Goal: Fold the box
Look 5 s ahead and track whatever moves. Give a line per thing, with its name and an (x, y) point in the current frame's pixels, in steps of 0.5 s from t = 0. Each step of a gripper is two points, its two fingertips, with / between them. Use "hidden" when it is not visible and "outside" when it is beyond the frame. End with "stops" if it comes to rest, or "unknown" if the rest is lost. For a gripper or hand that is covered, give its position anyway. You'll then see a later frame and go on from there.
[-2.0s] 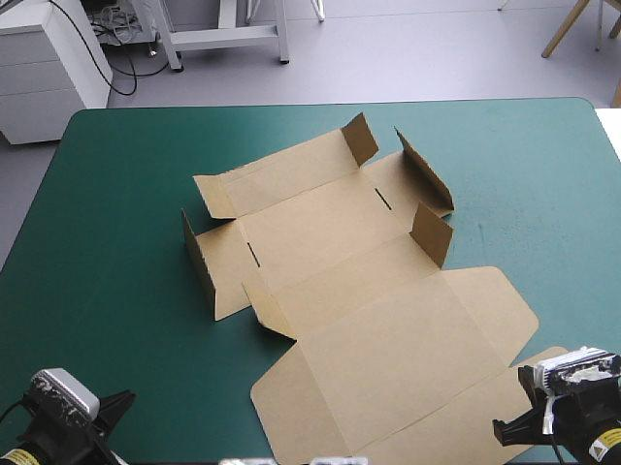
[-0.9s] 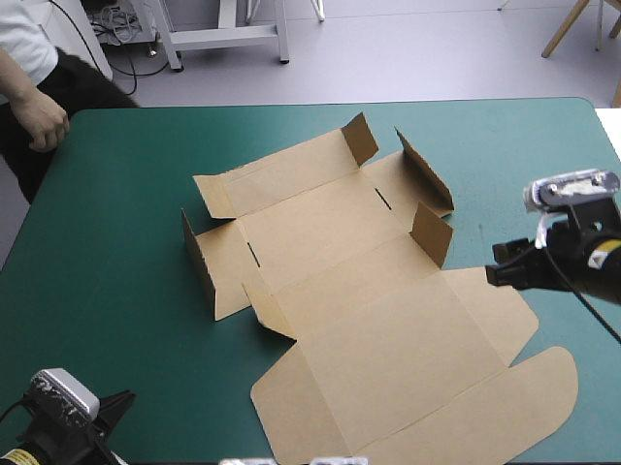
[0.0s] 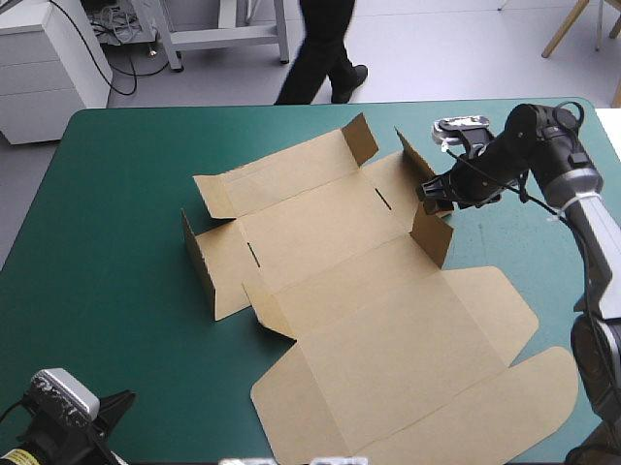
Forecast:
brown cardboard box: (374, 305) (374, 305) (369, 299) (362, 290) (352, 280) (344, 294) (344, 300) stops
left gripper: (129, 390)/(136, 395) (129, 390)/(136, 395) (128, 383)/(135, 388) (126, 370)/(133, 375) (124, 355)/(131, 361) (130, 348)/(136, 354) (132, 348)/(138, 355) (133, 350)/(139, 356) (114, 338)/(122, 343) (129, 335)/(136, 340) (141, 275)/(148, 280)
right gripper: (429, 213)/(422, 188) (418, 231)/(426, 215) (411, 231)/(423, 219) (405, 218)/(415, 209) (394, 199)/(401, 192) (359, 196)/(360, 188) (343, 204)/(344, 197) (331, 206)/(331, 185) (397, 173)/(404, 153) (472, 192)/(468, 175) (501, 245)/(498, 229)

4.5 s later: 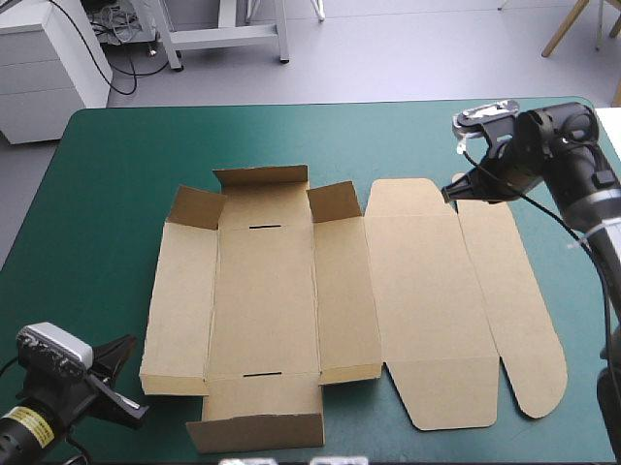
left gripper: (130, 335)/(137, 340) (142, 271)/(149, 276) (151, 209)/(159, 213) (70, 208)/(75, 219) (23, 213)/(24, 226) (23, 225)/(22, 234) (91, 234)/(83, 242) (134, 287)/(99, 311) (174, 316)/(147, 337) (208, 328)/(184, 336) (199, 316)/(193, 321)
right gripper: (476, 194)/(473, 176) (503, 248)/(500, 233) (529, 302)/(526, 288) (524, 317)/(522, 305) (521, 323)/(520, 311) (520, 315)/(519, 303) (520, 310)/(518, 297) stops

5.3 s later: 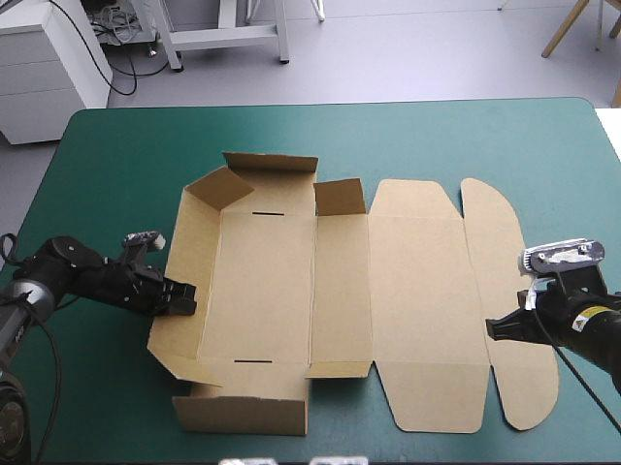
brown cardboard box: (347, 297) (350, 304) (352, 311) (350, 315) (345, 316) stops
left gripper: (196, 306)/(192, 312) (231, 260)/(229, 266) (267, 214)/(266, 220) (293, 185)/(292, 192) stops
right gripper: (521, 305)/(519, 293) (535, 290)/(532, 277) (548, 276)/(546, 262) (557, 267)/(554, 252) (548, 251)/(545, 234) (525, 203)/(523, 181) (501, 155)/(500, 128) (464, 122)/(458, 86) (451, 142)/(445, 110) (440, 166)/(435, 140) (440, 208)/(434, 182)

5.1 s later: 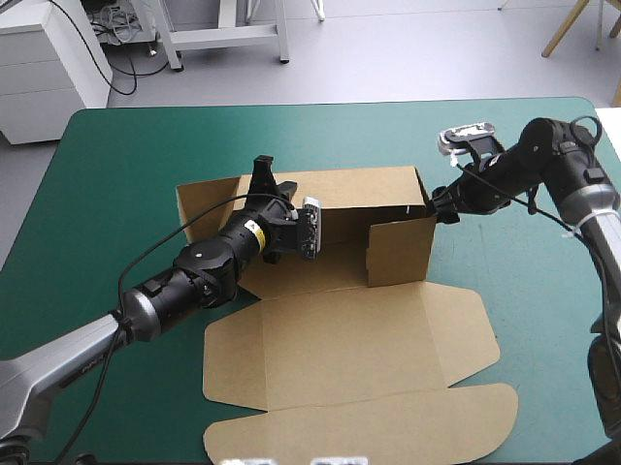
brown cardboard box: (342, 317) (337, 319) (335, 320) (334, 321) (329, 321) (328, 321) (328, 321) (329, 321) (337, 324) (340, 325) (350, 326)
left gripper: (296, 184)/(296, 193) (296, 184)/(296, 193) (296, 184)/(296, 193) (296, 184)/(296, 193) (294, 184)/(294, 193) (293, 185)/(293, 194) (293, 186)/(294, 195) (303, 187)/(306, 217) (323, 191)/(327, 243) (326, 199)/(344, 244) (210, 184)/(235, 210)
right gripper: (441, 220)/(435, 193) (442, 261)/(431, 236) (421, 266)/(419, 255) (400, 259)/(401, 250) (403, 247)/(417, 237) (405, 242)/(419, 234) (407, 240)/(416, 234) (408, 239)/(415, 234) (409, 238)/(416, 233) (409, 237)/(416, 232) (414, 236)/(421, 231)

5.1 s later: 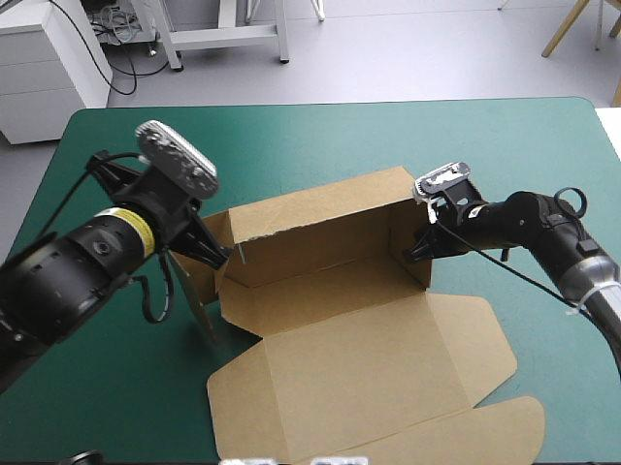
brown cardboard box: (353, 326) (370, 320) (375, 317) (376, 299) (376, 297) (376, 297) (376, 297) (376, 297) (380, 300) (398, 285) (420, 267)
left gripper: (176, 179)/(202, 201) (131, 182)/(151, 191) (102, 187)/(120, 194) (97, 186)/(113, 193) (94, 194)/(110, 201) (95, 197)/(111, 205) (103, 209)/(118, 216) (110, 219)/(124, 226) (106, 217)/(119, 224) (120, 217)/(130, 226) (138, 219)/(144, 228)
right gripper: (415, 235)/(422, 231) (430, 223)/(437, 219) (431, 216)/(438, 212) (413, 195)/(423, 191) (410, 197)/(430, 189) (431, 185)/(440, 177) (424, 189)/(439, 184) (409, 206)/(429, 196) (414, 203)/(424, 197) (447, 183)/(454, 178) (485, 160)/(493, 155)

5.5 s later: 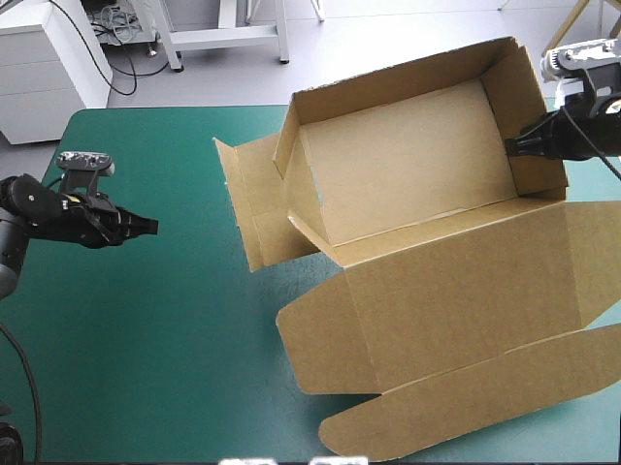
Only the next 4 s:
left gripper: (155, 221)/(157, 231) (195, 224)/(198, 234) (224, 223)/(229, 233) (236, 204)/(243, 216) (246, 172)/(255, 187) (264, 144)/(274, 170) (293, 138)/(301, 175) (274, 125)/(292, 159) (205, 86)/(236, 108)
right gripper: (523, 137)/(531, 132) (515, 134)/(523, 129) stops

